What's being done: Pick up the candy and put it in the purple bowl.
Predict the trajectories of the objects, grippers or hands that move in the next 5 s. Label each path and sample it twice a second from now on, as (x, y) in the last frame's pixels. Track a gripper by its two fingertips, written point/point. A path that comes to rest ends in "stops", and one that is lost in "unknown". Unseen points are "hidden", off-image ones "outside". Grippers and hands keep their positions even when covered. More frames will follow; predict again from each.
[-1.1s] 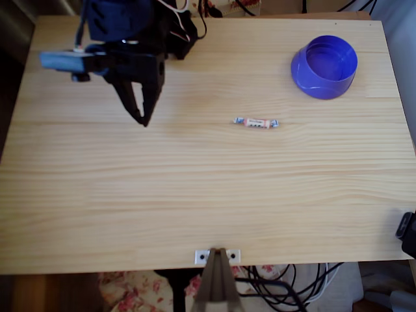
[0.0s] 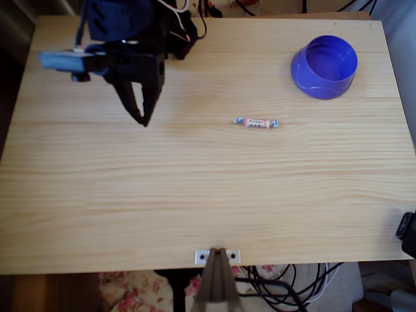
wrapped candy: (256, 123) (256, 123) (256, 123) (256, 123) (256, 123) (256, 123) (256, 123) (256, 123) (256, 122) (255, 117) (279, 92)
gripper: (145, 126)/(145, 126) (145, 126)/(145, 126) (135, 126)/(134, 126) (140, 136)/(140, 136) (198, 96)/(198, 96) (240, 100)/(238, 107) (251, 117)/(246, 131) (259, 118)/(253, 132) (264, 121)/(260, 129) (261, 121)/(259, 125) (278, 103)/(275, 108)

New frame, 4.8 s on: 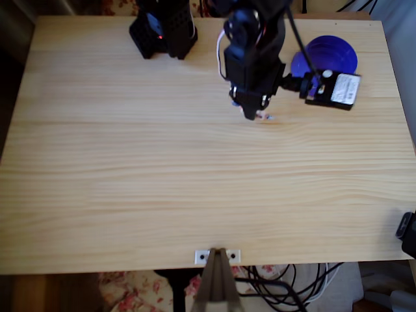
wrapped candy: (253, 111) (317, 63) (340, 51) (327, 67) stops
gripper: (257, 112)/(255, 117) (321, 61)/(319, 67) (350, 43)/(349, 48) (339, 57)/(339, 63) (339, 62)/(338, 70) (326, 108)/(326, 108) (249, 142)/(249, 142) (150, 139)/(150, 139) (127, 122)/(127, 122) (146, 112)/(145, 112) (145, 113)/(145, 113)

